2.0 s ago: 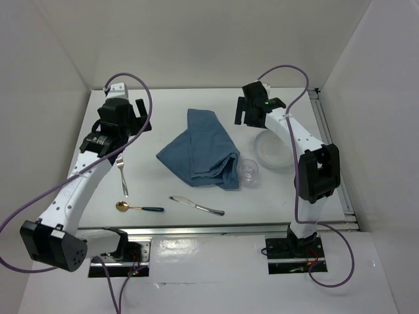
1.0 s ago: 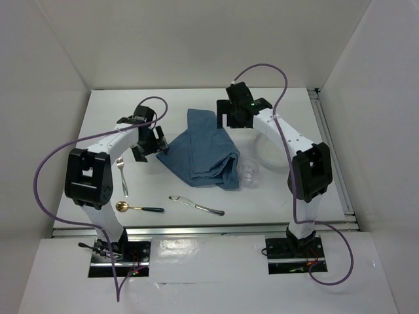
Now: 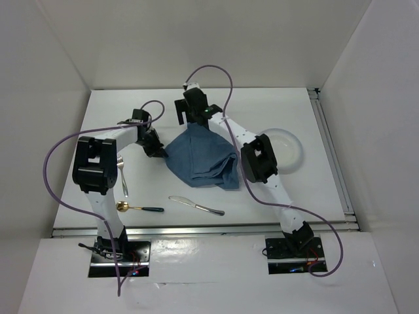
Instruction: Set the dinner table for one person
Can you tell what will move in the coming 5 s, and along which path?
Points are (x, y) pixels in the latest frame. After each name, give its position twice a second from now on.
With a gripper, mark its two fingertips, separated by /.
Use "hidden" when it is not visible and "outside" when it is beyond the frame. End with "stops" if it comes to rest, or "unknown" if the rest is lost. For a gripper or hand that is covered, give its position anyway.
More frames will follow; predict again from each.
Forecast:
blue cloth placemat: (202, 154) (202, 154) (194, 150) (166, 136) (155, 138) (156, 139) (149, 140) (153, 144) (181, 152) stops
robot's left gripper: (166, 156)/(166, 156) (167, 153)/(167, 153) (158, 134)/(158, 134) (141, 99)/(141, 99) (147, 96)/(147, 96) (146, 107)/(146, 107) (122, 113)/(122, 113) (123, 117)/(123, 117) (141, 135)/(141, 135) (140, 124)/(140, 124) (140, 125)/(140, 125)
robot's right gripper: (181, 119)/(199, 115) (184, 122)/(192, 119) (191, 114)/(191, 114) (213, 48)/(213, 48) (199, 99)/(205, 98) (201, 123)/(216, 123) (158, 156)/(173, 152) (181, 161)/(181, 161) (196, 153)/(212, 153) (199, 123)/(217, 124) (203, 118)/(220, 118)

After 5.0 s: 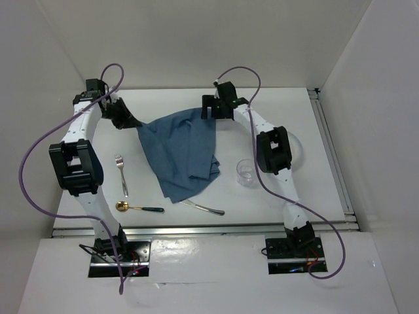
blue cloth placemat: (180, 152) (179, 150) (177, 144) (189, 97) (185, 115) (181, 109) (190, 98) (194, 123) (193, 137) (193, 138) (194, 145)
robot's left gripper: (140, 125)/(140, 125) (139, 124)/(139, 124) (139, 122)/(139, 122) (133, 90)/(133, 90) (115, 76)/(115, 76) (122, 68)/(122, 68) (129, 62)/(129, 62) (123, 126)/(135, 114) (153, 128)/(153, 128) (166, 150)/(166, 150) (166, 163)/(166, 163)
robot's right gripper: (202, 118)/(219, 117) (202, 114)/(218, 112) (209, 111)/(209, 111) (232, 58)/(232, 58) (249, 81)/(249, 81) (243, 78)/(243, 78) (250, 58)/(250, 58) (252, 131)/(273, 133) (232, 112)/(232, 112) (225, 143)/(225, 143) (230, 154)/(230, 154)

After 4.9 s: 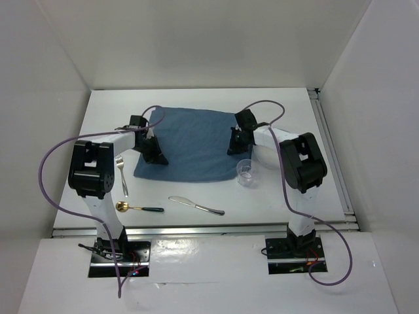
blue cloth placemat: (194, 145) (194, 146) (194, 146) (194, 146) (195, 147) (198, 152) stops
clear drinking glass: (247, 173) (247, 173) (247, 173) (247, 173) (248, 169) (250, 133) (241, 122) (239, 122) stops
robot's left gripper: (166, 163)/(166, 163) (164, 165)/(164, 165) (173, 153)/(173, 153) (174, 147)/(174, 147) (171, 160)/(171, 160) (175, 168)/(175, 168) (174, 148)/(174, 148) (150, 153)/(151, 153) (125, 144)/(135, 139) (132, 150)/(141, 145) (137, 149)/(147, 144)
robot's right gripper: (229, 153)/(229, 153) (224, 144)/(237, 147) (260, 130)/(281, 136) (251, 168)/(267, 175) (260, 174)/(261, 174) (264, 132)/(265, 132) (249, 122)/(250, 123) (246, 122)/(248, 123) (243, 114)/(263, 121) (284, 167)/(295, 185) (280, 160)/(285, 176)

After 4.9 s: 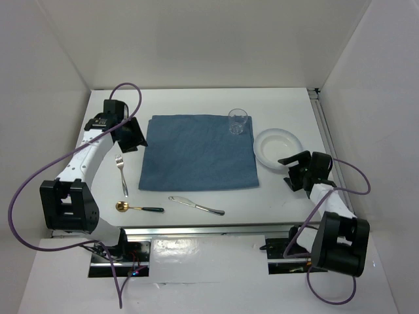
white plate: (278, 149) (278, 149) (275, 136) (267, 113) (200, 134) (196, 140) (196, 146) (196, 149) stops
silver fork: (122, 175) (122, 175) (122, 175) (122, 175) (122, 175) (122, 175) (122, 175) (122, 175) (122, 168) (123, 148) (151, 143)
robot's left gripper: (137, 149)/(146, 144) (139, 149)/(148, 145) (139, 147)/(147, 143) (137, 139)/(146, 136) (101, 142)/(109, 134) (108, 149)/(115, 143) (117, 160)/(125, 153) (118, 175)/(129, 168) (119, 179)/(127, 173) (116, 158)/(116, 158) (157, 145)/(157, 145)
robot's right gripper: (280, 160)/(285, 178) (279, 157)/(281, 169) (287, 160)/(288, 163) (275, 126)/(277, 128) (213, 137)/(216, 139) (209, 147)/(211, 148) (205, 151)/(212, 157) (204, 146)/(221, 154) (223, 150)/(243, 156) (236, 148)/(256, 154) (246, 145)/(266, 152)

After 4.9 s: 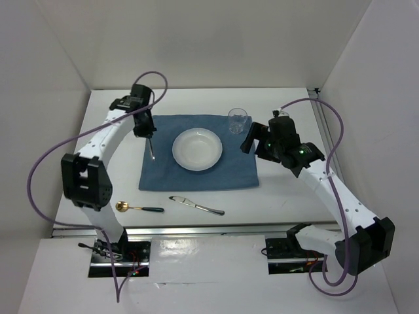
silver fork: (149, 139) (158, 153) (163, 160) stops
silver table knife: (196, 205) (196, 205) (196, 205) (196, 205) (196, 205) (196, 205) (196, 206) (198, 206) (202, 184) (217, 159) (231, 157)
robot's left gripper: (149, 136)/(149, 136) (162, 157)/(162, 157) (159, 160)/(167, 160) (151, 133)/(165, 132) (139, 139)/(153, 137) (136, 139)/(150, 136) (133, 139)/(147, 135) (133, 138)/(146, 134) (130, 137)/(144, 133) (127, 138)/(140, 134) (128, 147)/(141, 142)
robot's right gripper: (242, 146)/(263, 153) (247, 146)/(268, 153) (246, 147)/(267, 153) (207, 190)/(224, 181) (202, 211)/(212, 200) (202, 213)/(208, 206) (202, 211)/(204, 208) (205, 213)/(207, 210) (203, 199)/(205, 195) (223, 160)/(227, 159) (234, 159)/(237, 159)

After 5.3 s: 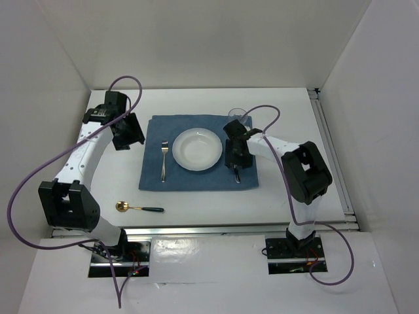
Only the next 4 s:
gold spoon with dark handle: (139, 208) (139, 208) (139, 208) (139, 208) (148, 200) (199, 167) (233, 159) stops
robot's left gripper: (129, 147)/(142, 142) (120, 122)/(134, 116) (113, 109)/(127, 101) (115, 116)/(130, 109) (115, 116)/(130, 108) (113, 112)/(128, 104) (118, 117)/(132, 109) (118, 120)/(132, 113) (120, 121)/(134, 114)
robot's right gripper: (229, 166)/(243, 167) (201, 157)/(218, 151) (156, 210)/(163, 195) (148, 212)/(153, 200) (154, 208)/(156, 205) (211, 171)/(215, 170) (235, 167)/(239, 167) (231, 163)/(234, 164) (227, 149)/(248, 153)

